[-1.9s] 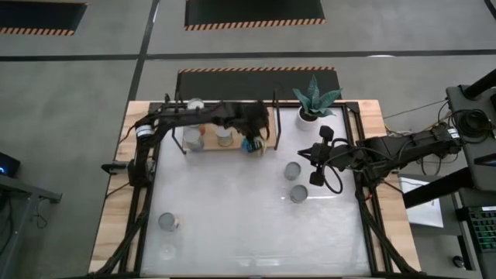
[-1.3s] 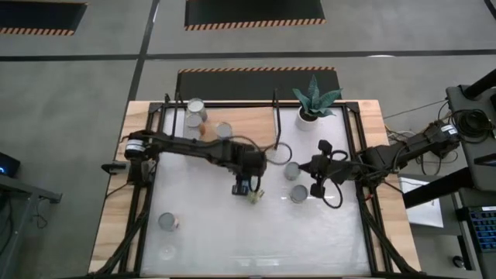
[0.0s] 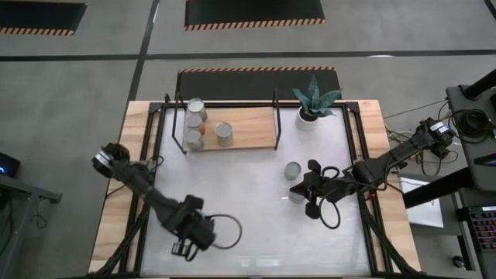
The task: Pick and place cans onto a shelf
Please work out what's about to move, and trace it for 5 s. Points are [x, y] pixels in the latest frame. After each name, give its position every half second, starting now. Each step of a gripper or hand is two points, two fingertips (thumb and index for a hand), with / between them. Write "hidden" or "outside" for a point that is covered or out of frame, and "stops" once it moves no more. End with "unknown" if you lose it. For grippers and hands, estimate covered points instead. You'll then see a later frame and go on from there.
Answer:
blue and green labeled can: hidden hidden [222, 215] [237, 209] [251, 203] [257, 201] [261, 198] [259, 198] [254, 197] stops
robot's left gripper: [192, 230]/[192, 230] [194, 227]/[194, 227] [217, 209]/[217, 209] [219, 210]/[219, 210] [232, 191]/[232, 191] [250, 182]/[250, 182] [249, 182]/[249, 182] [248, 188]/[248, 188] [236, 197]/[236, 197] [224, 205]/[224, 205] [237, 190]/[237, 190]
robot's right gripper: [290, 191]/[290, 191] [290, 191]/[290, 191] [286, 193]/[286, 193] [272, 197]/[273, 196] [271, 209]/[272, 196] [271, 209]/[273, 197] [272, 205]/[272, 200] [270, 204]/[271, 202] [258, 186]/[258, 185] [258, 193]/[258, 191] [260, 198]/[260, 196]

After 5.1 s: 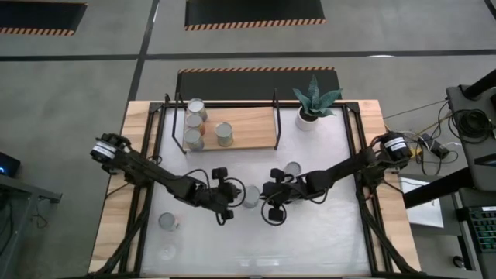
blue and green labeled can: [251, 197] [251, 197] [252, 197] [252, 197] [252, 197] [252, 197] [253, 196] [249, 181] [245, 163] [241, 144] [241, 128]
robot's left gripper: [241, 192]/[241, 192] [242, 194]/[242, 194] [240, 196]/[240, 196] [235, 189]/[235, 189] [215, 154]/[215, 154] [214, 155]/[214, 155] [214, 154]/[214, 154] [214, 154]/[214, 154] [214, 154]/[214, 154] [213, 147]/[213, 147] [212, 140]/[212, 140]
robot's right gripper: [259, 198]/[259, 197] [258, 195]/[258, 194] [264, 190]/[264, 188] [259, 198]/[261, 181] [252, 206]/[253, 185] [252, 205]/[256, 185] [253, 203]/[257, 183] [251, 202]/[254, 186] [249, 195]/[251, 179] [245, 146]/[246, 129] [246, 112]/[249, 97]

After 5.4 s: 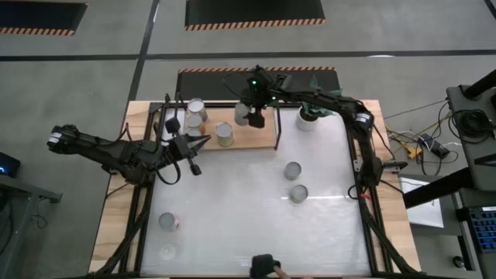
blue and green labeled can: [242, 115] [239, 118] [239, 118] [240, 118] [236, 119] [228, 120] stops
human hand: [273, 277]/[274, 267] [270, 277]/[266, 260] [271, 277]/[270, 266] [281, 277]/[283, 272] outside outside outside outside outside outside outside
robot's right gripper: [243, 116]/[244, 102] [240, 120]/[240, 104] [241, 117]/[240, 100] [252, 114]/[253, 105] [243, 113]/[243, 112] [236, 112]/[236, 111] [234, 111]/[234, 111] [243, 132]/[243, 131] [274, 182]/[274, 181] [300, 175]/[302, 172] [292, 179]/[301, 168]

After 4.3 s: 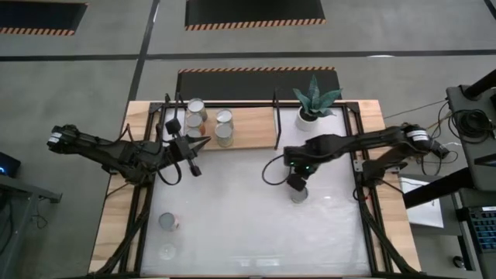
small silver can: hidden hidden hidden hidden [256, 164] [250, 140] [253, 121] [254, 119] [253, 120] hidden hidden
robot's right gripper: [297, 174]/[298, 174] [293, 177]/[300, 169] [288, 180]/[298, 168] [287, 178]/[295, 170] [273, 179]/[276, 167] [252, 150]/[250, 136] [258, 123]/[256, 111] [256, 123]/[254, 110] [257, 121]/[255, 108] [251, 130]/[250, 121] [251, 129]/[251, 128]

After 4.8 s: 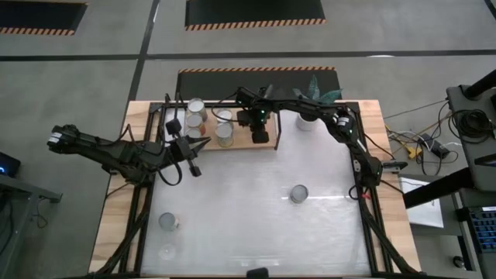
robot's right gripper: [252, 130]/[251, 128] [252, 126]/[252, 126] [252, 122]/[252, 122] [253, 121]/[253, 121] [253, 121]/[253, 121] [256, 160]/[256, 160] [293, 195]/[293, 195] [294, 201]/[302, 192] [296, 205]/[309, 191] [293, 202]/[304, 190] [288, 201]/[298, 191]

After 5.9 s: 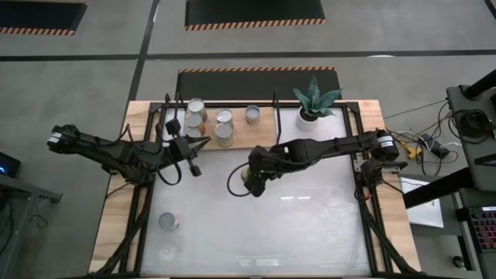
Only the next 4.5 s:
short silver-topped can: [249, 175] [249, 160] [248, 145] [248, 130] [249, 130] [251, 130] [252, 130] hidden hidden hidden
robot's right gripper: [251, 181]/[260, 170] [242, 172]/[250, 161] [243, 158]/[251, 145] [252, 139]/[258, 127] [254, 136]/[259, 124] [252, 138]/[258, 123] [255, 139]/[258, 126] [248, 128]/[248, 127] [251, 129]/[252, 129] [253, 127]/[253, 127]

